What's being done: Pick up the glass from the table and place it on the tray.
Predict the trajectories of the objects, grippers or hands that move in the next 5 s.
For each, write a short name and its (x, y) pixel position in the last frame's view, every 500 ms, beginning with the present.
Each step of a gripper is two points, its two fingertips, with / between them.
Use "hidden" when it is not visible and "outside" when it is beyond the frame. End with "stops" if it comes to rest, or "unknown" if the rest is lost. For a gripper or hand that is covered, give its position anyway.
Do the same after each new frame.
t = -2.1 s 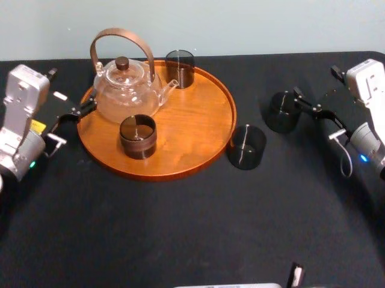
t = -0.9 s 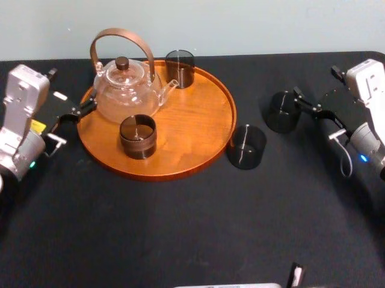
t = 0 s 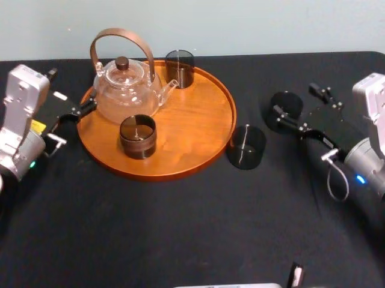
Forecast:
robot's right gripper: (276, 111)/(309, 92) (253, 135)/(284, 114) (239, 148)/(268, 126) (247, 149)/(277, 128) (249, 157)/(277, 138) (247, 161)/(275, 143) (243, 159)/(270, 142) (237, 159)/(263, 141) (232, 154)/(258, 136) (229, 151)/(254, 133) (230, 149)/(253, 133)

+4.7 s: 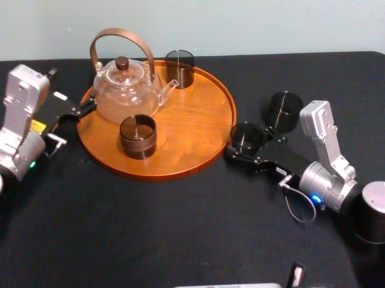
smoky dark glass cup: (247, 145) (247, 144) (248, 143) (248, 142) (244, 140) (237, 135) (222, 130) (205, 127) (197, 128) (193, 130) (192, 133)
robot's right gripper: (229, 151)/(254, 133) (231, 149)/(253, 133) (231, 149)/(253, 133) (231, 148)/(253, 132) (228, 147)/(250, 129) (221, 145)/(243, 125) (204, 138)/(226, 118) (187, 137)/(209, 116) (180, 137)/(201, 117) (176, 139)/(196, 118) (175, 143)/(195, 123)

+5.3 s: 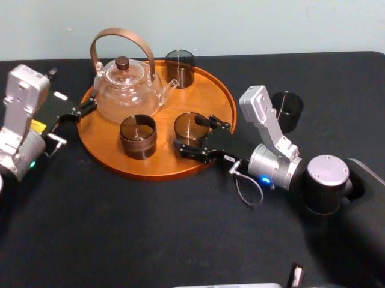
robot's right gripper: (175, 144)/(195, 123) (175, 143)/(195, 123) (175, 144)/(197, 122) (183, 150)/(205, 128) (195, 160)/(218, 137) (208, 163)/(232, 141) (231, 163)/(257, 144) (263, 153)/(291, 137) (292, 139)/(323, 127) (288, 127)/(317, 115) (279, 123)/(307, 111)

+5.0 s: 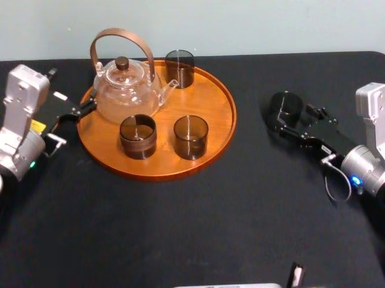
robot's right gripper: (279, 123)/(307, 111) (276, 120)/(303, 108) (271, 115)/(297, 103) (268, 115)/(294, 103) stops

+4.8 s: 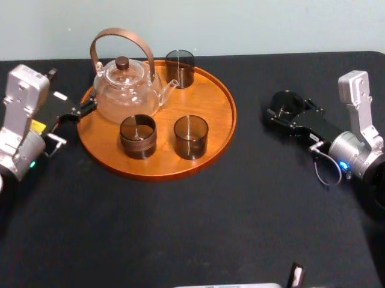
smoky dark glass cup: (286, 111) (285, 111) (280, 110) (262, 102) (244, 93) (226, 85) (215, 88) (208, 92) (206, 95) (205, 98) (206, 99)
robot's right gripper: (270, 114)/(293, 103) (269, 115)/(293, 103) (265, 119)/(289, 102) (244, 105)/(268, 85) (229, 94)/(252, 72) (211, 93)/(232, 71) (199, 95)/(219, 73) (193, 101)/(213, 80) (193, 105)/(212, 84) (192, 107)/(212, 87) (192, 109)/(213, 87)

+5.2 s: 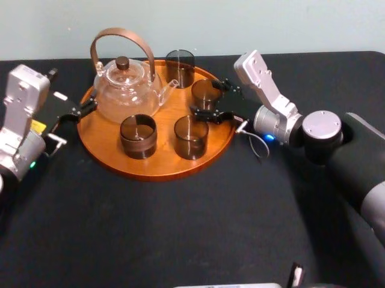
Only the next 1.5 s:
robot's right gripper: (192, 109)/(213, 87) (197, 107)/(219, 84) (211, 111)/(234, 88) (249, 109)/(277, 88)

